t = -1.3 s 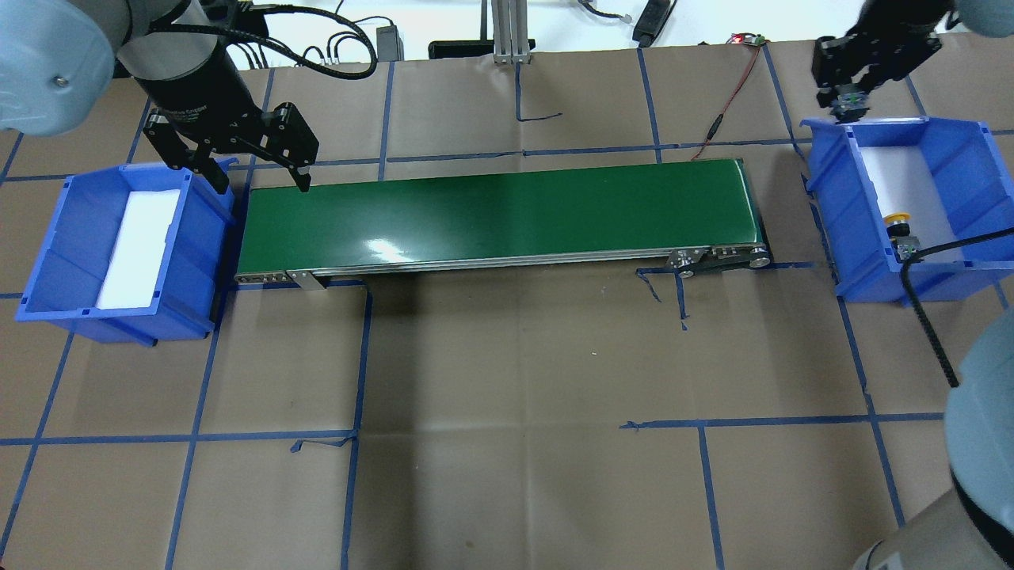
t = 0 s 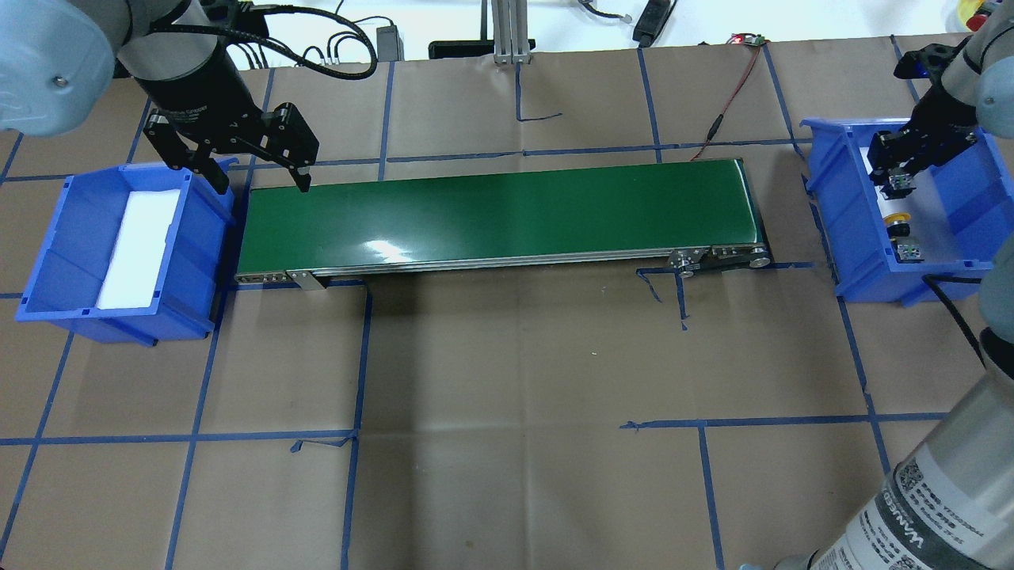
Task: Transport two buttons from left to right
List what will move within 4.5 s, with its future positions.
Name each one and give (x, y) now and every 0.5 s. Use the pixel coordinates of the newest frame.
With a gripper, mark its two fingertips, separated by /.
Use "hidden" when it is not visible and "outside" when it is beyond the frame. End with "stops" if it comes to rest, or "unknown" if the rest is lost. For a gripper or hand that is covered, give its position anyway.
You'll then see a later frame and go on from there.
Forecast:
robot's right gripper: (876, 179)/(901, 178) (872, 182)/(898, 181) (868, 167)/(923, 163) (894, 116)/(960, 114) (839, 110)/(919, 116) (719, 167)/(809, 172) (684, 199)/(770, 203) stops

